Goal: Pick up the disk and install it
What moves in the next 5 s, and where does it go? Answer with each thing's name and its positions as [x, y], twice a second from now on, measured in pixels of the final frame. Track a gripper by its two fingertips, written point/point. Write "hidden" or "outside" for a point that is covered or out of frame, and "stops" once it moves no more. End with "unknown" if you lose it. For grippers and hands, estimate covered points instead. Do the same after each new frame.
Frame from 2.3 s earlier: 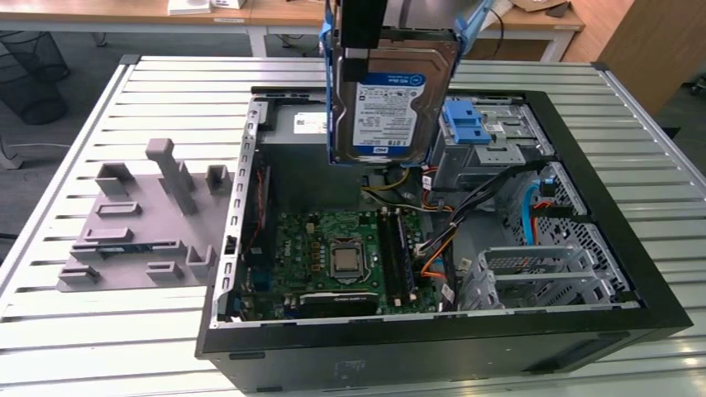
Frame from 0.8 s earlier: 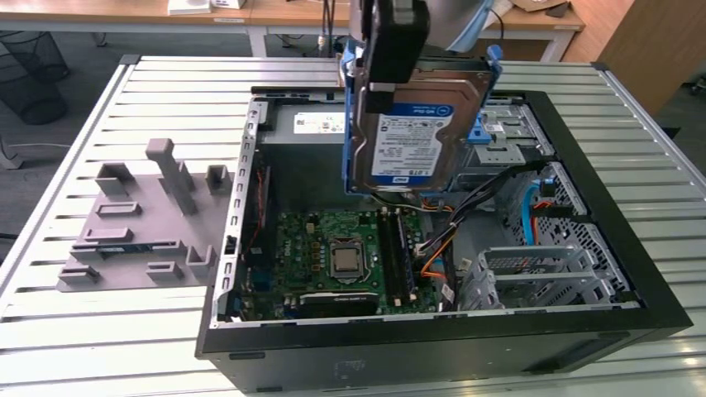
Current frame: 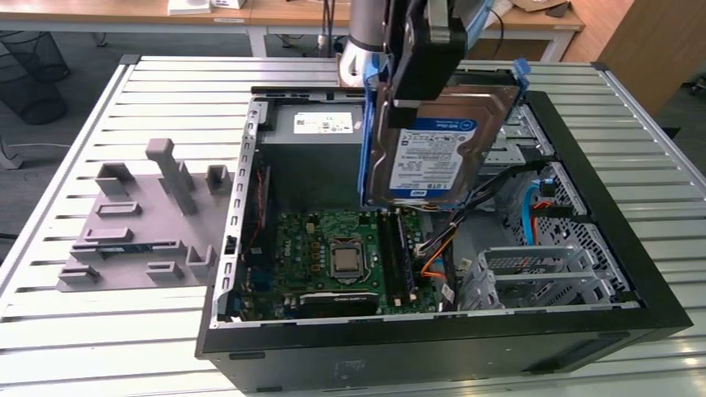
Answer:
hard disk in blue caddy: [432, 144] [447, 155] [462, 167] [477, 178] [491, 185] [504, 189] [516, 192] [529, 195] [543, 199] [555, 200] [564, 203]
black robot gripper: [400, 127]/[398, 111] [413, 138]/[411, 122] [426, 149]/[423, 132] [438, 161]/[435, 143] [451, 169]/[448, 150] [466, 173]/[462, 154] [481, 177]/[475, 158] [495, 181]/[489, 162] [513, 185]/[506, 166] [529, 187]/[521, 168] [541, 190]/[533, 171]

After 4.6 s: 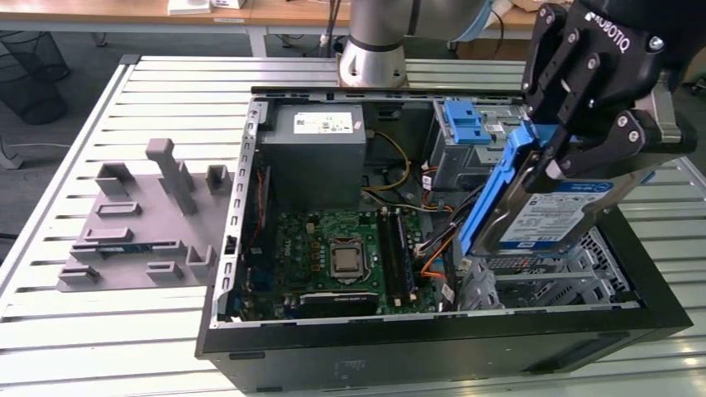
hard disk in blue caddy: [557, 201] [565, 203] [571, 206] [573, 209] [575, 211] [578, 213] [577, 215] [576, 217] stops
black robot gripper: [532, 187]/[524, 169] [543, 190]/[535, 171] [552, 193]/[543, 174] [556, 196]/[547, 177] [559, 199]/[550, 180] [563, 202]/[554, 183] [563, 205]/[554, 185] [562, 207]/[553, 187] stops

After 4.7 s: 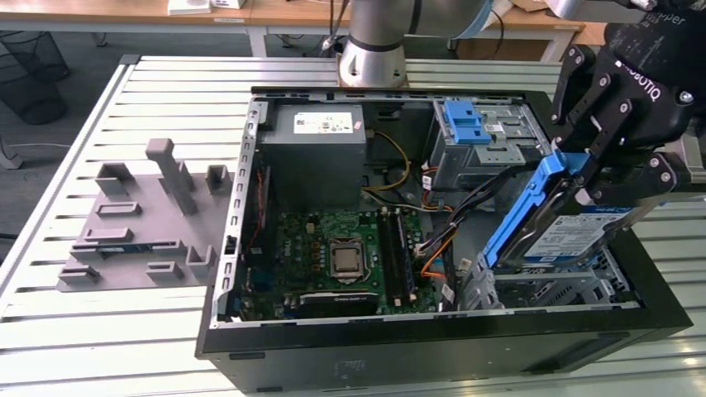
hard disk in blue caddy: [572, 222] [573, 222] [573, 222] [574, 222] [572, 224] [571, 227] [560, 241] [528, 277] [522, 285] stops
black robot gripper: [559, 212]/[550, 192] [560, 212]/[551, 192] [560, 212]/[551, 192] [560, 212]/[552, 192] [559, 214]/[551, 194] [558, 217]/[550, 196] [558, 220]/[546, 192] [554, 223]/[541, 192] [547, 222]/[536, 202] [540, 221]/[532, 213] [535, 226]/[529, 219]

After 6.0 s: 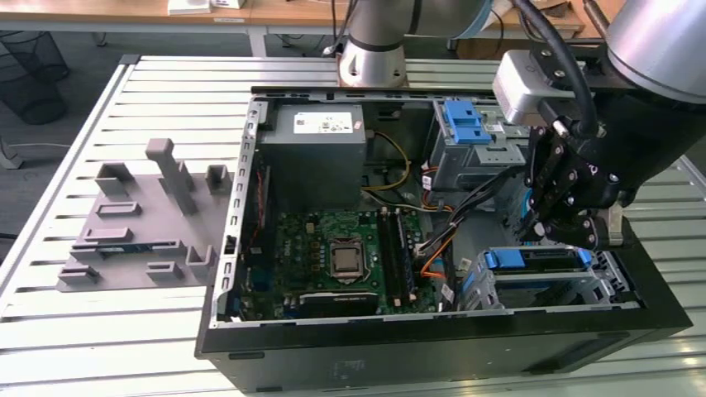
black robot gripper: [526, 238]/[522, 232] [524, 241]/[520, 235] [522, 244]/[518, 238] [522, 245]/[518, 238] [522, 245]/[518, 238] [523, 245]/[518, 238] [528, 245]/[523, 238] [540, 246]/[536, 239] [547, 245]/[542, 238] [549, 239]/[545, 233] [549, 231]/[544, 225]

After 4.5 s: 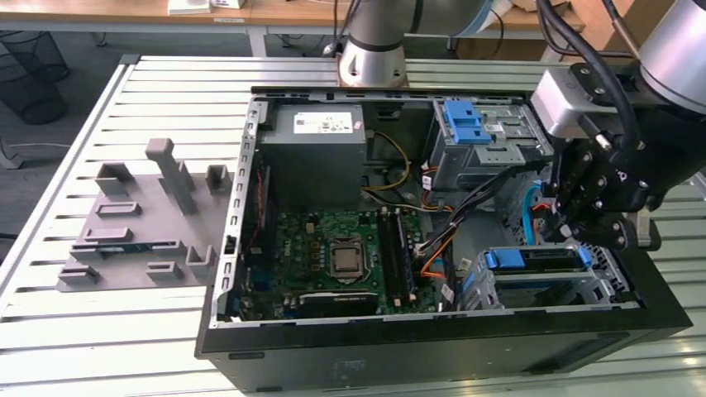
black robot gripper: [549, 239]/[545, 233] [549, 231]/[544, 225] [549, 226]/[545, 218] [550, 221]/[545, 207] [552, 218]/[545, 200] [553, 215]/[546, 197] [553, 216]/[547, 198] [553, 216]/[548, 202] [555, 218]/[550, 208] stops

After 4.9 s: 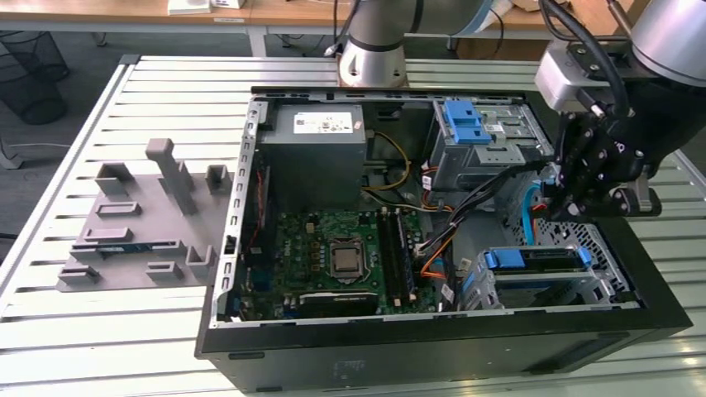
power cable with black connector: [548, 214] [547, 214] [546, 214] [547, 215] [550, 218] [551, 222] [551, 225] [550, 227] stops
black robot gripper: [555, 219]/[552, 212] [554, 219]/[551, 212] [554, 219]/[551, 212] [556, 224]/[552, 217] [558, 232]/[555, 225] [558, 239]/[555, 232] [557, 243]/[554, 237] [556, 246]/[553, 239] stops

